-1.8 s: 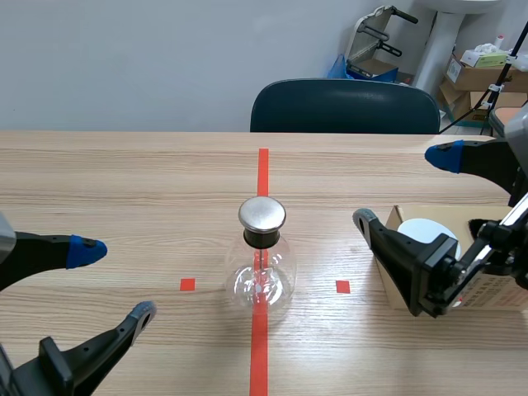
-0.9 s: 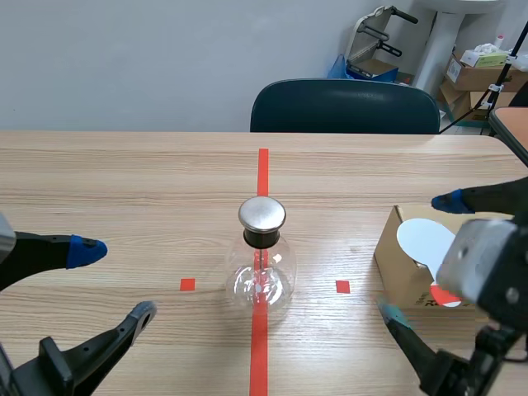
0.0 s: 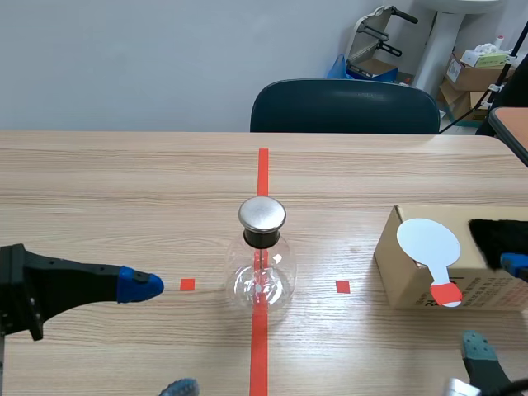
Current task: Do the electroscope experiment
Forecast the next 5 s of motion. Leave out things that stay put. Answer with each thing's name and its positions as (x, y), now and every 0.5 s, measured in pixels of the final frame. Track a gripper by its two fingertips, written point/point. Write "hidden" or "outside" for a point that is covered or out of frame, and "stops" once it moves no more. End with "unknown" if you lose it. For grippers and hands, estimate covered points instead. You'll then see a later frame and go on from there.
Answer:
robot's left gripper: (167, 303)/(195, 388) (179, 319)/outside stops
robot's right gripper: (465, 328)/(510, 260) (432, 302)/(467, 239) (419, 311)/(446, 248) (431, 293)/(441, 269) (437, 280)/(437, 279) stops

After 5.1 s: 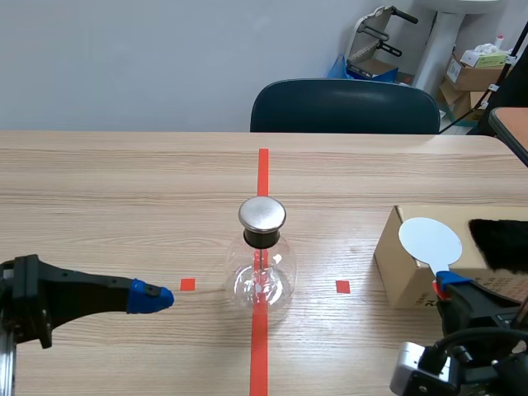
white paddle with red-taped handle: (434, 254) (434, 254) (424, 179) (375, 175) (354, 194) (368, 196) (372, 196) (373, 194) (375, 192) (380, 193) (380, 193)
robot's left gripper: (177, 318)/outside (177, 318)/outside (176, 317)/outside (173, 318)/(174, 322) (201, 315)/(201, 315) (213, 301)/(213, 301) (217, 292)/(217, 292) (215, 289)/(215, 289) stops
robot's right gripper: (440, 280)/(441, 279) (441, 276)/(442, 275) (424, 199)/(425, 198) (371, 200)/(372, 199) (349, 222)/(349, 221) (366, 220)/(366, 219) (367, 219)/(368, 218) (368, 219)/(368, 218) (370, 217)/(371, 216) stops

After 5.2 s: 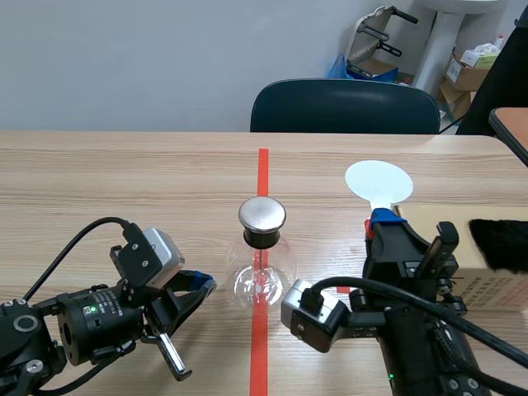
white paddle with red-taped handle: (380, 193) (380, 193) (380, 193) (370, 194) (346, 196) (285, 211) (294, 210) (342, 196) (403, 193) (340, 196) (333, 198)
robot's right gripper: (374, 217)/(374, 216) (374, 217)/(374, 216) (374, 217)/(374, 216) (374, 217)/(374, 216) (346, 220)/(346, 219) (278, 241)/(278, 240) (273, 244)/(273, 243) (342, 221)/(342, 220) (395, 218)/(396, 217) (337, 221)/(338, 220) (274, 244)/(274, 243)

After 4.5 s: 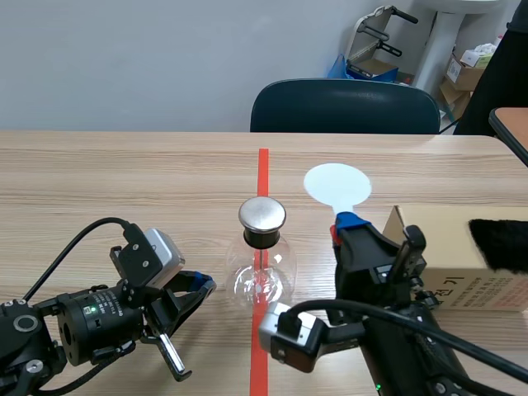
white paddle with red-taped handle: (340, 196) (333, 198) (326, 199) (318, 200) (390, 193) (393, 193) (393, 193) (393, 193) (409, 190) (495, 190) (526, 175)
robot's left gripper: (214, 290)/(214, 290) (214, 290)/(214, 290) (214, 290)/(214, 290) (214, 290)/(214, 290) (214, 290)/(214, 290) (214, 290)/(214, 290) (214, 290)/(214, 290) (214, 290)/(214, 290) (215, 289)/(215, 289) (213, 286)/(218, 293) (220, 299)/(225, 307)
robot's right gripper: (337, 221)/(338, 220) (274, 244)/(274, 243) (271, 245)/(271, 244) (322, 225)/(322, 224) (386, 217)/(387, 216) (385, 217)/(386, 216) (385, 217)/(386, 216) (385, 217)/(386, 216) (393, 208)/(393, 207) (508, 223)/(509, 222) outside

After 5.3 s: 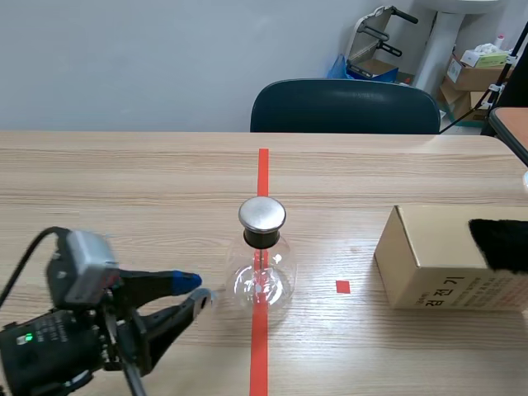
white paddle with red-taped handle: (526, 196) (526, 251) (526, 253) (526, 270) (526, 281) (526, 282) (504, 282) (494, 283) (500, 282) (523, 277) (526, 276)
robot's left gripper: (203, 290)/(209, 298) (149, 301)/(160, 331) (123, 317)/outside (107, 320)/outside (113, 323)/outside (113, 323)/outside (110, 317)/outside stops
robot's right gripper: outside outside outside outside (518, 325)/(519, 324) outside outside outside outside outside outside

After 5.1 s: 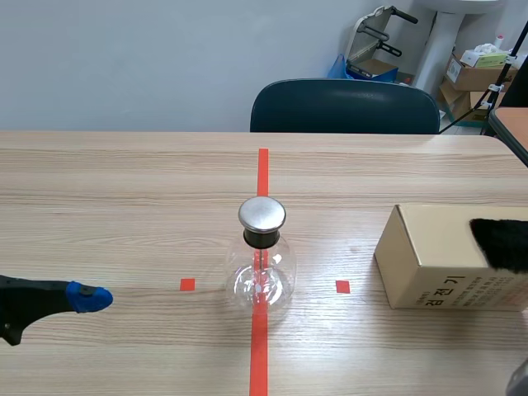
white paddle with red-taped handle: (526, 276) (526, 275) (526, 275) (512, 276) (515, 278) (526, 281) (523, 283) (500, 285) (523, 287) (526, 288) (526, 288)
robot's left gripper: (110, 317)/outside (115, 317)/outside (115, 318)/outside (119, 325)/outside stops
robot's right gripper: outside outside outside outside outside (515, 314)/(516, 313) (502, 319)/(503, 318) (506, 320)/(507, 319) (514, 324)/(515, 323) outside outside

